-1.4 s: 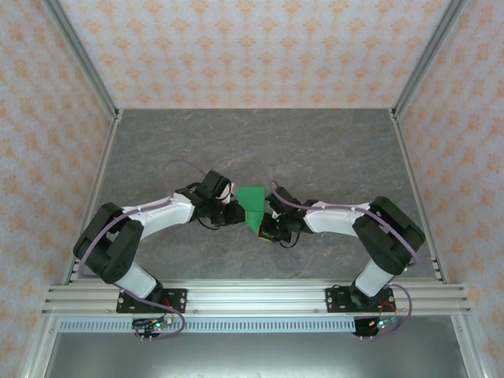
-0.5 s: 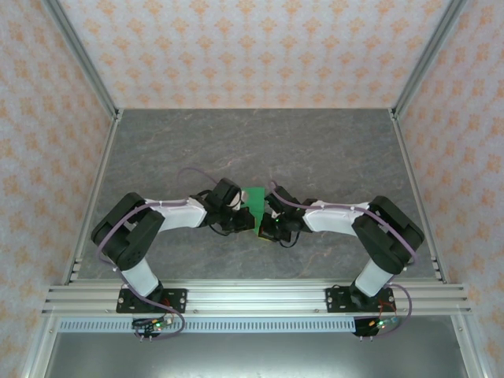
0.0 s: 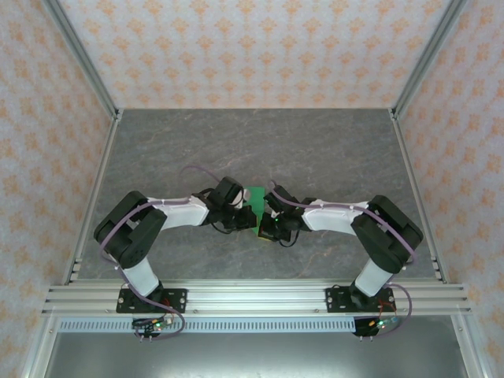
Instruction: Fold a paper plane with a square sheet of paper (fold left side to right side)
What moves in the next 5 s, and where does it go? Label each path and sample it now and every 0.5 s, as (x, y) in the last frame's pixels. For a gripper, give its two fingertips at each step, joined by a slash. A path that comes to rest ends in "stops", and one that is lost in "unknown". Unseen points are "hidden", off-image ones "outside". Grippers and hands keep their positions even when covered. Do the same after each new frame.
robot's left gripper: (255, 226)/(256, 225) (254, 226)/(255, 226) (248, 219)/(249, 219) (245, 214)/(246, 214) (233, 205)/(235, 205) (220, 195)/(224, 194) (238, 204)/(241, 204) (248, 215)/(251, 214) stops
robot's right gripper: (262, 237)/(262, 237) (262, 237)/(262, 237) (262, 237)/(262, 237) (261, 236)/(261, 236) (261, 236)/(261, 236) (261, 236)/(261, 236) (261, 236)/(261, 236) (261, 236)/(261, 236) (263, 237)/(263, 237) (278, 244)/(278, 244) (262, 223)/(262, 223)

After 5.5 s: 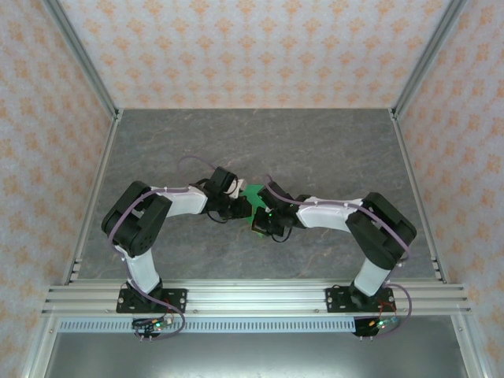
robot's left gripper: (249, 214)/(251, 214) (249, 214)/(251, 214) (249, 214)/(251, 214) (249, 214)/(251, 214) (248, 212)/(252, 212) (226, 194)/(239, 190) (235, 210)/(247, 205) (247, 205)/(255, 202) (249, 204)/(253, 203) (254, 203)/(255, 202) (255, 201)/(256, 200)
robot's right gripper: (255, 229)/(255, 230) (258, 233)/(258, 233) (273, 245)/(273, 246) (286, 247)/(287, 247) (278, 229)/(280, 229) (261, 210)/(274, 211) (260, 210)/(273, 210) (271, 202)/(289, 202) (264, 224)/(285, 218) (258, 225)/(278, 216) (258, 227)/(275, 217)

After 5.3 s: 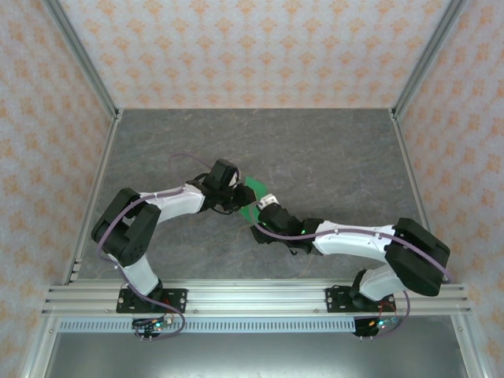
robot's left gripper: (250, 202)/(255, 200) (249, 198)/(255, 194) (248, 197)/(254, 193) (244, 197)/(254, 192) (222, 191)/(238, 183) (222, 208)/(235, 201) (242, 210)/(252, 205) (247, 209)/(257, 205) (249, 208)/(259, 204) (249, 204)/(256, 200) (249, 209)/(256, 205)
robot's right gripper: (257, 226)/(274, 217) (251, 229)/(268, 219) (251, 224)/(262, 217) (255, 221)/(260, 218) (258, 220)/(260, 219) (263, 223)/(265, 222) (262, 220)/(263, 220) stops

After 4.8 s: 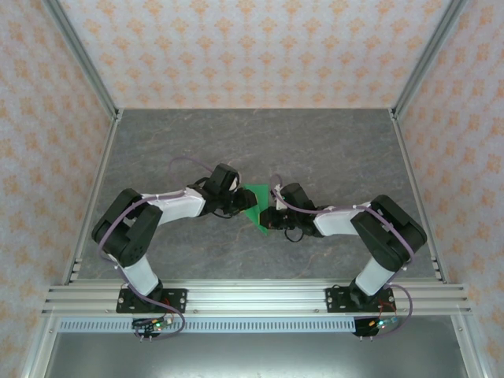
robot's right gripper: (259, 220)/(261, 220) (260, 219)/(261, 219) (260, 220)/(261, 220) (259, 219)/(262, 220) (266, 212)/(272, 214) (268, 209)/(272, 212) (264, 204)/(267, 206) (262, 203)/(265, 205) (259, 201)/(262, 203) (259, 203)/(262, 204) (262, 205)/(263, 205)

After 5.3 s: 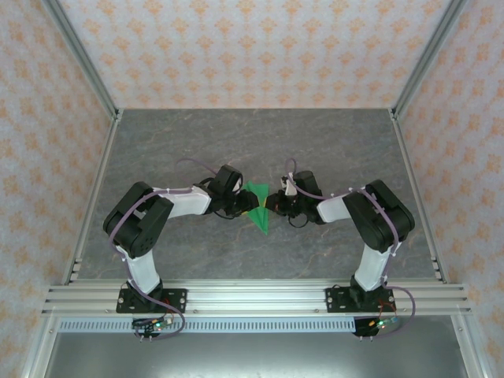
robot's left gripper: (250, 209)/(258, 206) (251, 209)/(258, 206) (251, 209)/(258, 206) (251, 209)/(258, 206) (251, 209)/(258, 206) (251, 209)/(258, 206) (253, 201)/(258, 199) (262, 197)/(265, 196) (259, 199)/(262, 198) stops

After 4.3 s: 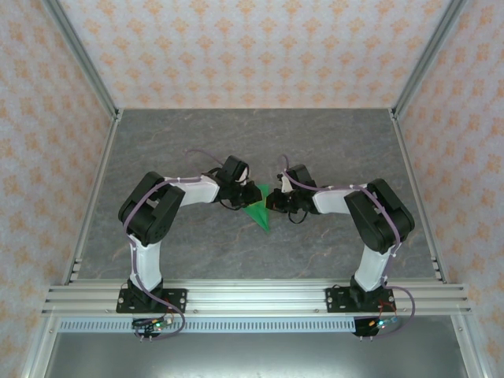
robot's right gripper: (266, 205)/(267, 206) (265, 204)/(269, 205) (259, 206)/(263, 206) (256, 219)/(261, 221) (259, 223)/(264, 224) (261, 225)/(265, 226) (264, 228)/(267, 228) (268, 236)/(271, 236) (260, 225)/(262, 225) (263, 228)/(264, 229) (265, 232)/(266, 232)

